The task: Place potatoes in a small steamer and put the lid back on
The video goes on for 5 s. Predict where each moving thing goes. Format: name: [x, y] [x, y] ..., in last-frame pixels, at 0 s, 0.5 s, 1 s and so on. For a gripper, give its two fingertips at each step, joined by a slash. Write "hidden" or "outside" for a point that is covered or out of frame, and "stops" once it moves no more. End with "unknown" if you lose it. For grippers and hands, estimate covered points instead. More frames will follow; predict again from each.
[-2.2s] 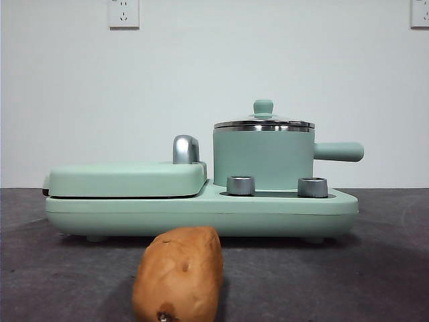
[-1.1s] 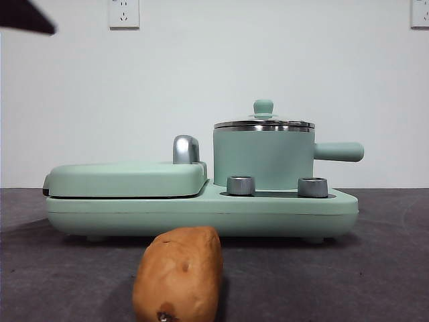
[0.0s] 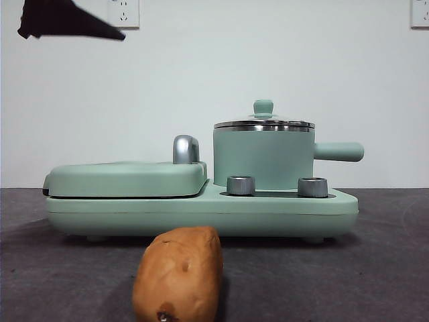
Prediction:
glass lid with green knob: [264, 119] [264, 119] [264, 119] [264, 119] [264, 119] [264, 119] [264, 119] [264, 118] [261, 104] [240, 64] [189, 39]
left gripper: [125, 38]/[147, 0] [156, 47]/[188, 0] [204, 61]/[246, 18] [231, 90]/[279, 68] [245, 108]/[294, 100] [249, 111]/[292, 103] [254, 112]/[284, 106] [256, 111]/[275, 108] [251, 96]/[272, 92] [229, 50]/[252, 47] [180, 23]/[201, 21]

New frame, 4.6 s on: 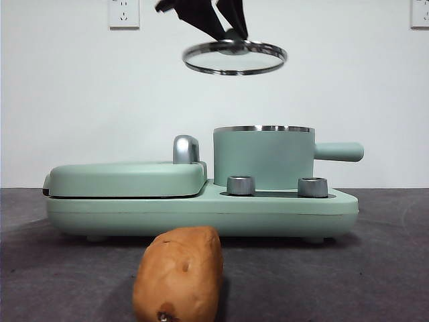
orange-brown potato: [179, 277] [179, 277] [179, 277] [179, 277] [182, 278] [185, 203] [233, 94] [260, 100] hidden hidden hidden
glass lid with green knob: [235, 55] [176, 34] [121, 30] [93, 33] [88, 33] [87, 33] [87, 33] [89, 33] [90, 33] [91, 33] [95, 34]
left gripper: [224, 41]/[247, 38] [167, 17]/[188, 16] [114, 12]/[135, 13] [85, 16]/[108, 18] [80, 16]/[103, 18] [80, 16]/[103, 18] [80, 16]/[103, 18] [82, 16]/[105, 18] [83, 16]/[105, 18] [84, 16]/[107, 18] [88, 16]/[110, 18]
right gripper: outside [263, 16]/[327, 80] [212, 70]/[294, 118] [136, 201]/[254, 218] [128, 289]/[231, 283] [148, 232]/[215, 224] [208, 108]/[252, 108] [242, 110]/[275, 110] [247, 142]/[278, 143] [244, 116]/[282, 121] outside

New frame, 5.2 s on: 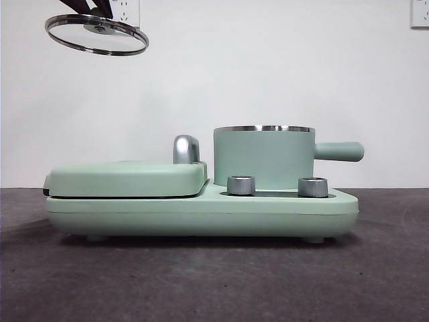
glass lid with green knob: [97, 34] [122, 31] [163, 23] [213, 53] [243, 84] [253, 94] [261, 108] [261, 113] [264, 113] [265, 118] [264, 119]
left gripper: [90, 15]/[112, 17] [114, 11]/[136, 13] [156, 2]/[178, 2] [204, 33]/[227, 34] [232, 70]/[254, 67] [241, 82]/[263, 78] [250, 97]/[271, 93] [251, 105]/[271, 101] [254, 105]/[275, 101] [257, 112]/[277, 109] [256, 113]/[276, 109]

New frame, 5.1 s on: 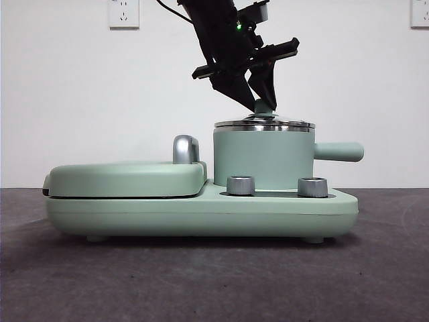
left gripper: [255, 113]/[276, 109] [241, 99]/[278, 96] outside outside outside outside outside outside outside outside outside

